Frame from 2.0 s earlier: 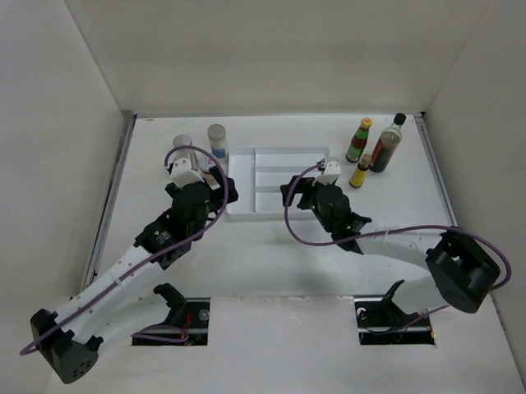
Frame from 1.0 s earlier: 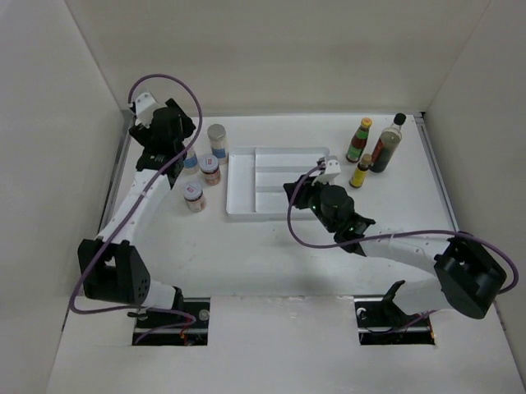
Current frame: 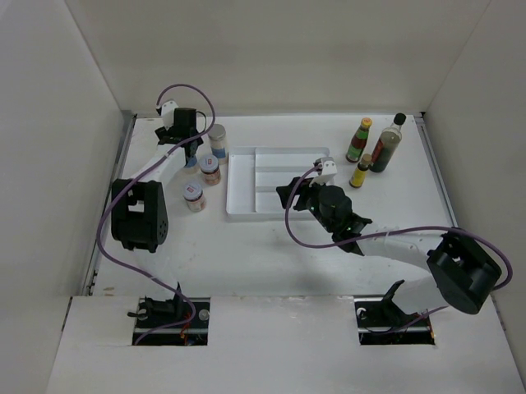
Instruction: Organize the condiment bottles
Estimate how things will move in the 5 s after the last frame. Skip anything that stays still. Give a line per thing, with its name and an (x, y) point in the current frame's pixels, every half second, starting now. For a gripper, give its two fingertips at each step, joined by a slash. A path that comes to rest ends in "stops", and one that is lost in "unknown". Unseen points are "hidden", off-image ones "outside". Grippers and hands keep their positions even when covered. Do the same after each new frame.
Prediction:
tall blue-labeled shaker with silver lid: (187, 154) hidden (248, 113) hidden hidden hidden hidden (244, 149) stops
robot's left gripper: (175, 149)/(190, 142) (159, 105)/(175, 94) (235, 107)/(253, 102) (245, 130)/(262, 127) (233, 138)/(250, 135) (233, 143)/(249, 139) (227, 139)/(254, 134) (215, 108)/(246, 100) (193, 126)/(221, 118) (203, 138)/(226, 133) (196, 137)/(212, 132)
robot's right gripper: (278, 187)/(295, 184) (281, 187)/(299, 184) (303, 180)/(317, 180) (309, 177)/(324, 178) (309, 177)/(324, 179) (308, 177)/(324, 179) (308, 177)/(324, 179) (307, 178)/(324, 180) (306, 179)/(324, 181) stops

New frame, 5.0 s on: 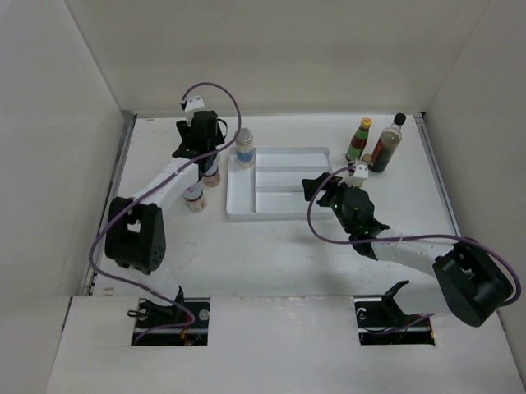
short jar with white lid: (194, 197) hidden (194, 197) (194, 197) hidden hidden hidden hidden hidden (242, 197) (242, 197)
robot's left gripper: (196, 137)/(212, 132) (217, 141)/(234, 136) (231, 159)/(247, 157) (220, 158)/(249, 154) (182, 192)/(209, 181) (182, 195)/(201, 186) (187, 196)/(205, 188) (232, 191)/(250, 188) (231, 191)/(255, 188) (194, 170)/(219, 159) (194, 165)/(217, 155)

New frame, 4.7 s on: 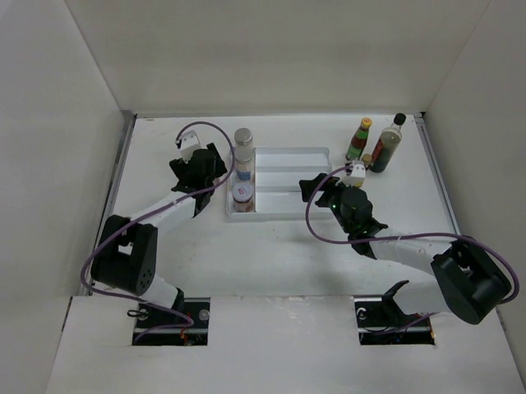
small yellow-labeled bottle: (360, 172) (360, 172) (360, 172) (360, 172) (360, 172) (360, 172) (360, 172) (360, 172) (360, 172) (329, 178) (300, 188)
robot's left gripper: (191, 172)/(215, 162) (198, 167)/(218, 159) (192, 168)/(209, 161) (242, 159)/(261, 156) (262, 185)/(280, 186) (262, 188)/(282, 189) (252, 179)/(281, 181) (203, 197)/(230, 194) (198, 206)/(225, 200) (195, 207)/(221, 199) (194, 208)/(219, 199)
robot's right gripper: (301, 181)/(321, 182) (300, 181)/(320, 182) (300, 180)/(320, 182) (311, 177)/(320, 178) (321, 174)/(332, 177) (318, 173)/(337, 177) (349, 162)/(359, 165) (359, 154)/(381, 162) (363, 157)/(371, 159) (329, 159)/(338, 160) (294, 179)/(303, 179)

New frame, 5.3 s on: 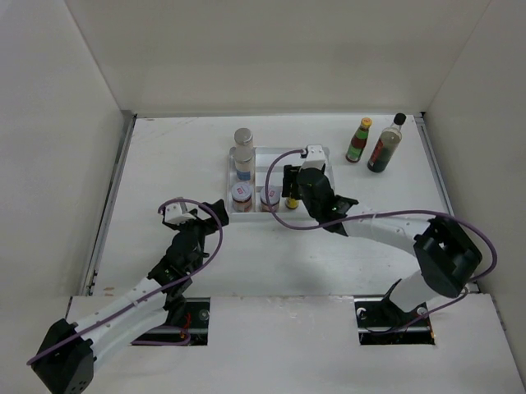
green-labeled sauce bottle with yellow cap: (358, 141) (358, 141) (358, 141) (358, 141) (349, 137) (306, 123) (276, 132) (270, 136) (271, 142) stops
robot's right gripper: (285, 178)/(304, 177) (367, 123)/(392, 133) (358, 114)/(380, 121) (356, 115)/(373, 121) (360, 121)/(370, 123) (299, 97)/(309, 97) (273, 115)/(283, 114) (267, 122)/(277, 121) (270, 131)/(279, 130) (269, 134)/(278, 133) (259, 131)/(281, 129)

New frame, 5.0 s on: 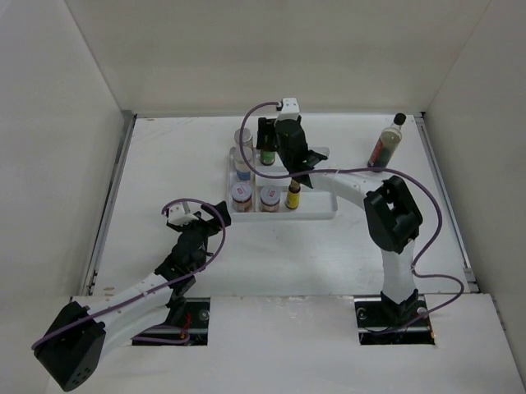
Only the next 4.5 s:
tall dark sauce bottle with black cap: (386, 144) (386, 144) (386, 144) (384, 144) (335, 132) (323, 138) (317, 137) stops
robot's left gripper: (199, 211)/(223, 201) (199, 211)/(223, 201) (199, 212)/(224, 202) (199, 212)/(223, 202) (199, 212)/(224, 202) (199, 212)/(224, 202) (198, 212)/(223, 202) (197, 212)/(222, 201) (190, 213)/(215, 201) (185, 208)/(210, 192)
robot's right gripper: (259, 132)/(281, 130) (358, 80)/(388, 90) (388, 119)/(414, 128) (391, 122)/(401, 125) (337, 106)/(348, 107) (325, 112)/(335, 113) (319, 113)/(328, 113) (308, 121)/(335, 122) (360, 141)/(384, 153) (365, 170)/(383, 187)

